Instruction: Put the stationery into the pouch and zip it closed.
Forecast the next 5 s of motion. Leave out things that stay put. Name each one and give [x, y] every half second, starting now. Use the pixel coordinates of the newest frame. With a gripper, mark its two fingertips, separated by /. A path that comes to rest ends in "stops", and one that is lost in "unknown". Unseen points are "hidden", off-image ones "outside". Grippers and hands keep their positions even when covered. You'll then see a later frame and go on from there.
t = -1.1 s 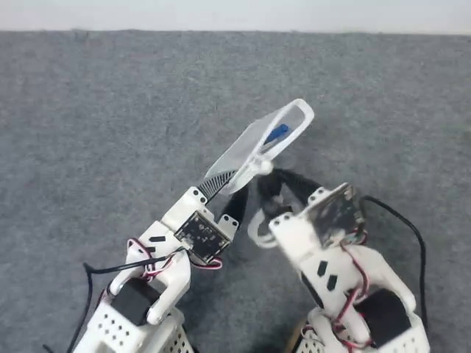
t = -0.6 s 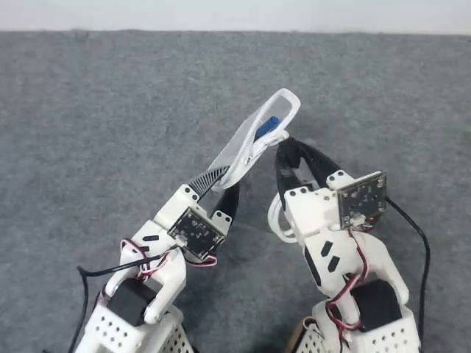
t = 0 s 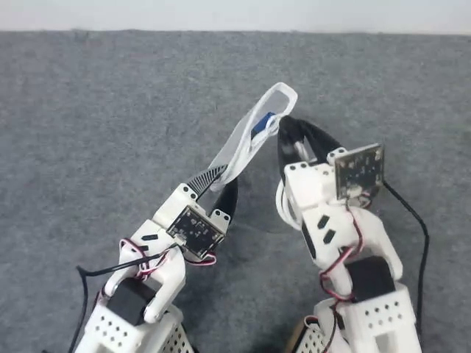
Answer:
white mesh zipper pouch: [252, 138] [249, 135] [249, 132] [290, 140] [286, 145] [266, 163] [250, 185] [243, 213] stops
blue pen: [249, 143] [247, 142] hidden [272, 137] [269, 141] [251, 152] [235, 164] [235, 188] stops
beige pen: hidden hidden hidden [270, 146] [266, 149] [246, 161] [232, 174] [230, 195] stops
green-capped glue stick: hidden hidden hidden [272, 161] [267, 165] [247, 177] [227, 189] [223, 208] stops
left gripper: [227, 165]/[235, 171] [227, 165]/[235, 170] [227, 164]/[235, 169] [224, 169]/[227, 171] [217, 165]/[227, 171] [203, 159]/[233, 171] stops
right gripper: [283, 117]/[288, 115] [296, 90]/[301, 89] [304, 64]/[309, 63] [357, 70]/[362, 69] [352, 81]/[357, 80] [330, 108]/[335, 107] [322, 152]/[327, 151] [307, 179]/[327, 176] [311, 182]/[333, 179] [313, 178]/[327, 176] [302, 183]/[308, 182]

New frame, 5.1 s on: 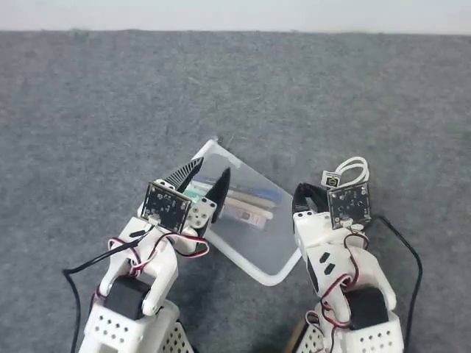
left gripper: [204, 157]/[230, 167] [207, 159]/[210, 161] [208, 174]/[212, 175] [207, 190]/[211, 191] [206, 202]/[209, 203] [204, 214]/[207, 215] [203, 218]/[207, 220] stops
right gripper: [300, 184]/[305, 183] [297, 195]/[301, 194] [296, 205]/[300, 204] [297, 220]/[301, 219] [298, 228]/[303, 226] [300, 236]/[304, 234] stops

